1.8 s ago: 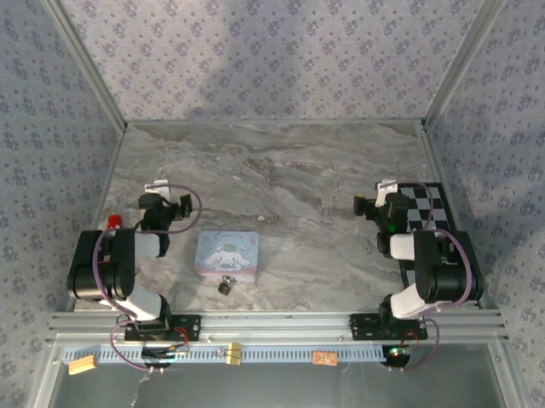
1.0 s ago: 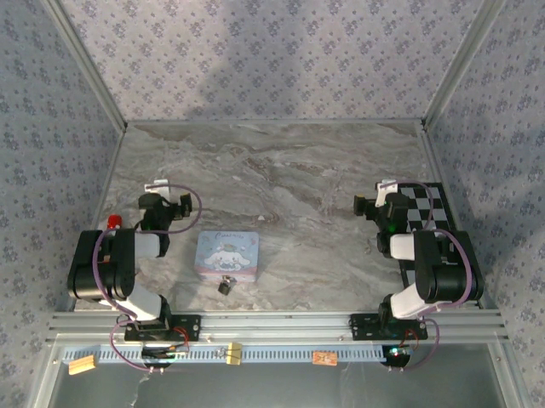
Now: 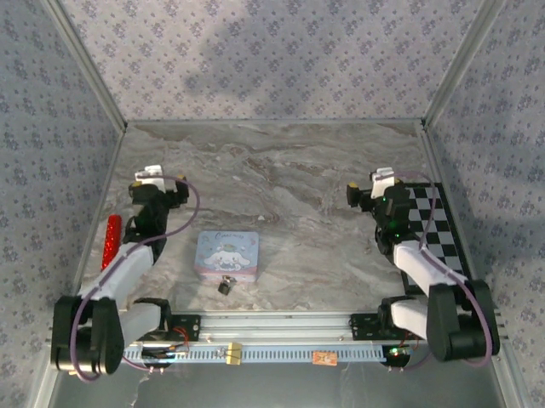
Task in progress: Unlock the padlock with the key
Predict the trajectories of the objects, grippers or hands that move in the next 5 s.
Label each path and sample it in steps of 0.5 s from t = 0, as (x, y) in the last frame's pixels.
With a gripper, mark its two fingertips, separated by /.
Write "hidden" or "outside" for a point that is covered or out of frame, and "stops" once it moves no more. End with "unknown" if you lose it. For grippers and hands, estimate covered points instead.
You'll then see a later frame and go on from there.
robot's left gripper: (145, 183)/(177, 178) (131, 207)/(156, 187) (177, 215)/(203, 204) (192, 215)/(220, 208) (192, 214)/(219, 207) (191, 214)/(218, 207) stops
robot's right gripper: (354, 183)/(385, 180) (379, 180)/(407, 194) (352, 215)/(379, 228) (342, 234)/(369, 246) (341, 237)/(368, 248) (331, 236)/(359, 244) (294, 240)/(321, 238) (294, 234)/(323, 230) (313, 234)/(330, 241) (316, 232)/(325, 237) (320, 234)/(324, 237)

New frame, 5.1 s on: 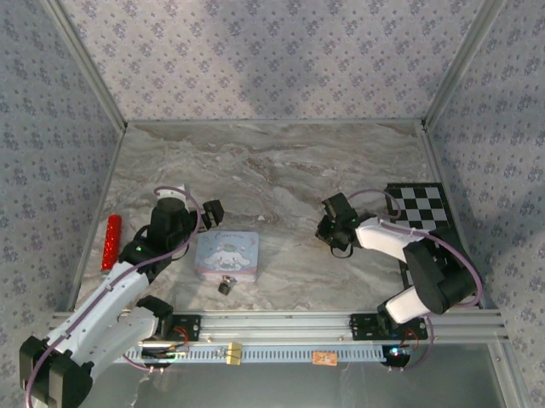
small silver key: (318, 241) (318, 241) (318, 241) (317, 241) (316, 240) (306, 229) (296, 218) (286, 211) (272, 211) (265, 211) (264, 212)
robot's left gripper: (189, 210)/(217, 204) (189, 211)/(217, 204) (189, 211)/(217, 204) (189, 210)/(217, 204) (189, 210)/(217, 204) (188, 211)/(216, 204) (188, 211)/(216, 205) (202, 199)/(230, 198) (239, 196)/(252, 200) (255, 201)/(263, 207) (261, 206)/(265, 211)
robot's right gripper: (320, 234)/(324, 237) (316, 231)/(323, 236) (317, 233)/(323, 236) (317, 233)/(323, 235) (317, 233)/(322, 235) (312, 228)/(314, 229) (310, 227)/(311, 227) (288, 207)/(288, 207) (273, 207)/(273, 207) (264, 210)/(264, 210) (264, 210)/(264, 210)

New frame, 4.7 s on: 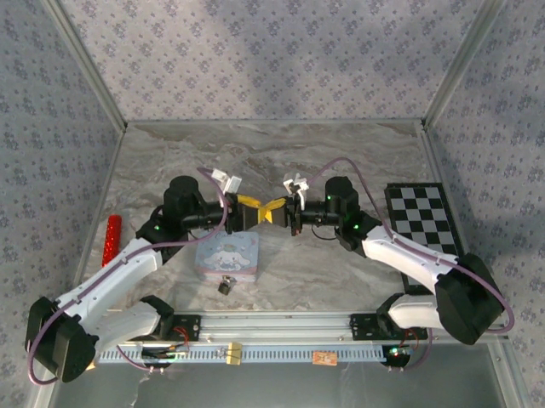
small silver key: (264, 212) (264, 211) (263, 210) (258, 203) (248, 184) hidden (263, 187) (266, 184) (266, 184) (267, 184) (270, 185)
robot's left gripper: (260, 205)/(266, 211) (262, 206)/(265, 210) (263, 207)/(263, 207) (259, 198)/(259, 198) (247, 178)/(248, 178) (250, 183)/(251, 183) (260, 180)/(261, 180) (266, 180)/(266, 179) stops
robot's right gripper: (263, 211)/(263, 211) (264, 210)/(264, 210) (265, 210)/(265, 209) (278, 199)/(282, 193) (280, 196)/(286, 190) (269, 194)/(275, 195) (266, 192)/(270, 193) (269, 186)/(270, 185) stops

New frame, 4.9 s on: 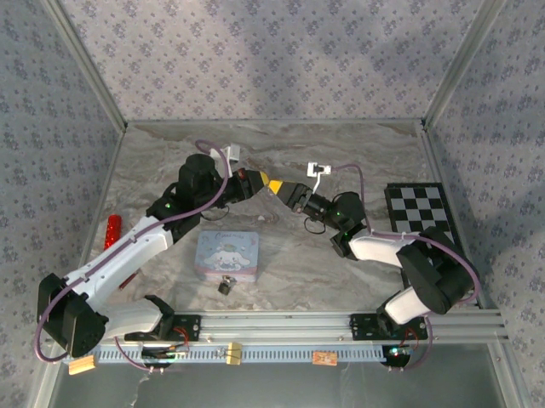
small silver key: (268, 184) (278, 188) (288, 193) (297, 197) (299, 201) (299, 204) (298, 205) (298, 206) (297, 207) (294, 211) (290, 215)
blue and pink cartoon tin box: (227, 256) (227, 256) (227, 256) (227, 256) (227, 256) (229, 254) (234, 239) (239, 215) (244, 191) stops
small metal padlock: (225, 287) (225, 287) (225, 287) (225, 287) (225, 287) (227, 286) (233, 269) (241, 243) (249, 217) stops
robot's left gripper: (266, 178)/(266, 178) (262, 181)/(266, 180) (233, 187)/(251, 182) (199, 225)/(229, 224) (184, 255)/(217, 251) (197, 261)/(227, 255) (209, 254)/(237, 245) (216, 228)/(241, 215) (217, 202)/(240, 188) (209, 199)/(234, 187) (214, 220)/(237, 213)
robot's right gripper: (271, 183)/(271, 183) (271, 184)/(271, 184) (284, 185)/(284, 185) (303, 198)/(303, 198) (305, 204)/(305, 204) (305, 205)/(305, 205) (304, 206)/(304, 206) (304, 207)/(305, 207) (302, 209)/(302, 209) (300, 212)/(300, 212) (294, 216)/(294, 216)

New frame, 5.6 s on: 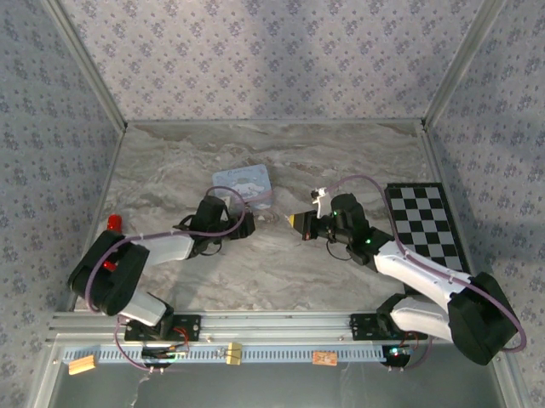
small silver key: (287, 218) (287, 218) (286, 217) (286, 217) (285, 216) (285, 216) (285, 216) (284, 216) (284, 217) (284, 219) (271, 221)
small metal padlock: (249, 215) hidden hidden hidden hidden hidden hidden hidden hidden hidden (253, 199)
robot's left gripper: (235, 227)/(252, 224) (241, 219)/(254, 216) (243, 215)/(254, 213) (246, 212)/(255, 210) (248, 211)/(255, 209) (249, 211)/(254, 209) (249, 210)/(254, 209) (250, 208)/(256, 206) (252, 209)/(256, 208) (255, 202)/(257, 201) (253, 205)/(255, 204)
robot's right gripper: (291, 218)/(291, 218) (291, 218)/(291, 218) (291, 217)/(291, 217) (291, 217)/(291, 217) (290, 216)/(290, 216) (290, 216)/(290, 216) (290, 217)/(290, 216) (289, 217)/(289, 217) (288, 218)/(289, 218) (289, 219)/(289, 219) (275, 223)/(275, 223)

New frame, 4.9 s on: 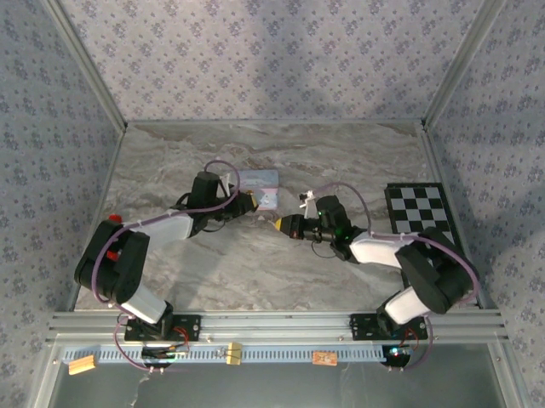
small silver key: (273, 223) (265, 215) (264, 211) (263, 211) (261, 210) (261, 210) (261, 210) (262, 210) stops
robot's right gripper: (277, 224)/(277, 224) (268, 218)/(268, 218) (268, 213)/(269, 213) stops

